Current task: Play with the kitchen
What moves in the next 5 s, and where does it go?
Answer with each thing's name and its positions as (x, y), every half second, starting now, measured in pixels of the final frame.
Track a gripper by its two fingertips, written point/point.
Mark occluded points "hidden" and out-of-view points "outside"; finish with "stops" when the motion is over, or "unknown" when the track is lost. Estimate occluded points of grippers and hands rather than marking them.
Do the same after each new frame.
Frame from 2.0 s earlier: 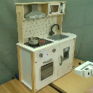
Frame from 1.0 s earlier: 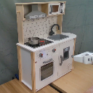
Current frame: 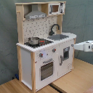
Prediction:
gripper: (72, 45)/(77, 44) (70, 42)/(75, 40) (69, 38)/(75, 36) (69, 34)/(75, 32) (67, 31)/(73, 29) (66, 27)/(71, 25) (64, 24)/(69, 22) (62, 21)/(67, 20) (61, 18)/(66, 17) (60, 14)/(65, 13) (58, 12)/(63, 11)

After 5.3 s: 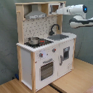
white toy microwave door: (56, 9) (56, 9) (56, 9) (56, 9) (56, 9) (56, 9) (56, 9) (57, 9) (58, 9) (58, 9) (59, 9)
gripper: (56, 12)/(61, 11) (54, 12)/(59, 11) (52, 12)/(57, 11) (50, 12)/(55, 11) (48, 13)/(53, 12) (51, 12)/(51, 12) (52, 11)/(52, 11) (53, 12)/(53, 12) (55, 12)/(55, 12) (56, 12)/(56, 12) (57, 12)/(57, 12)

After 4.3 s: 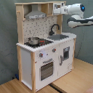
gripper: (56, 12)/(56, 12) (57, 12)/(57, 12) (54, 11)/(59, 11) (57, 7)/(62, 7) (62, 1)/(67, 1) outside outside outside outside outside outside/(68, 1)

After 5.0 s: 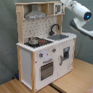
gripper: outside/(68, 1) outside/(66, 2) outside/(64, 4) (58, 0)/(62, 6) (56, 1)/(59, 8) (53, 2)/(56, 9) (52, 2)/(54, 9) (51, 2)/(53, 10) (49, 2)/(51, 11) (48, 2)/(49, 11) (48, 3)/(48, 12)

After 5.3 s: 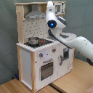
white toy microwave door: (59, 9) (59, 9) (59, 9) (59, 9) (59, 9) (60, 9) (61, 9) (62, 9) hidden hidden hidden
gripper: (49, 4)/(49, 13) (52, 5)/(51, 13) (53, 9)/(52, 9) (53, 9)/(53, 9) (52, 10)/(52, 10) (56, 9)/(56, 9) (59, 10)/(59, 10) (61, 11)/(61, 11) (63, 11)/(63, 11) stops

